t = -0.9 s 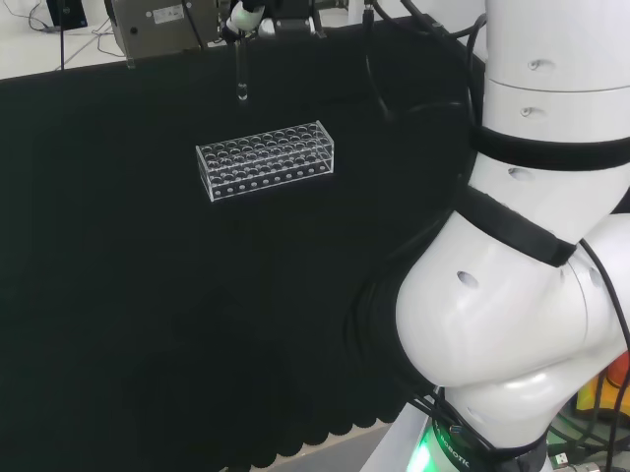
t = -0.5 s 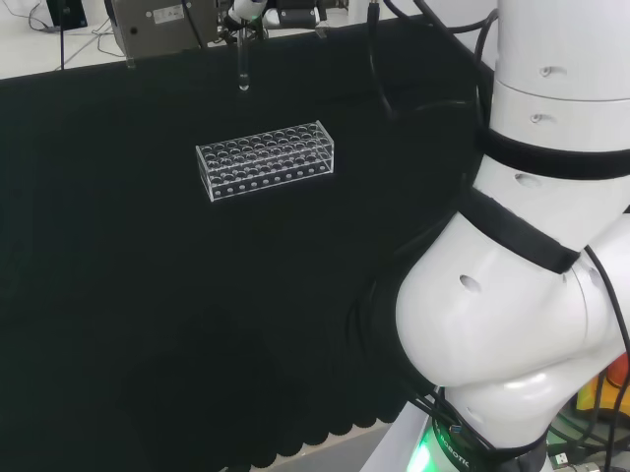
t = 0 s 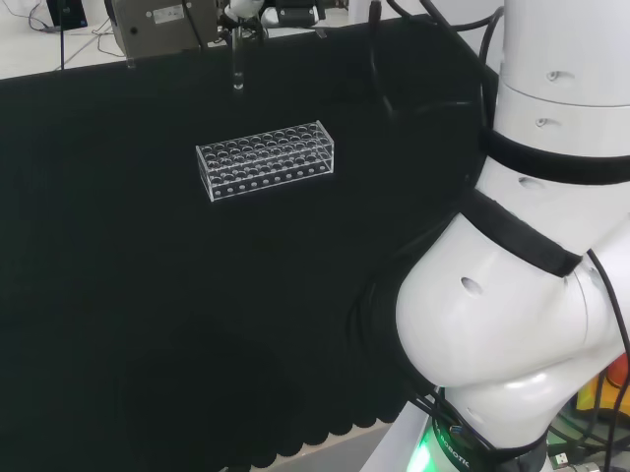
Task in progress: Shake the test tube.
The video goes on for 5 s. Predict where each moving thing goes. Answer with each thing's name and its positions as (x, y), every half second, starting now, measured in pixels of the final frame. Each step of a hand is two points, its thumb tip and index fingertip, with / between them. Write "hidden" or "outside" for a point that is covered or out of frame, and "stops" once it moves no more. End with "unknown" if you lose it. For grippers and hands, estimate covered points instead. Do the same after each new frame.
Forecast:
clear glass test tube: (237, 52) (194, 50) (196, 53) (263, 58) (324, 57) (309, 58) (250, 58) (230, 60) (286, 59) (347, 50) (335, 52)
five-fingered robot hand: (224, 23)/(238, 21) (184, 18)/(198, 17) (187, 21)/(201, 19) (250, 28)/(265, 25) (309, 26)/(323, 23) (294, 27)/(309, 24) (238, 27)/(252, 24) (218, 28)/(232, 26) (272, 28)/(286, 25) (332, 19)/(346, 16) (320, 22)/(335, 19)

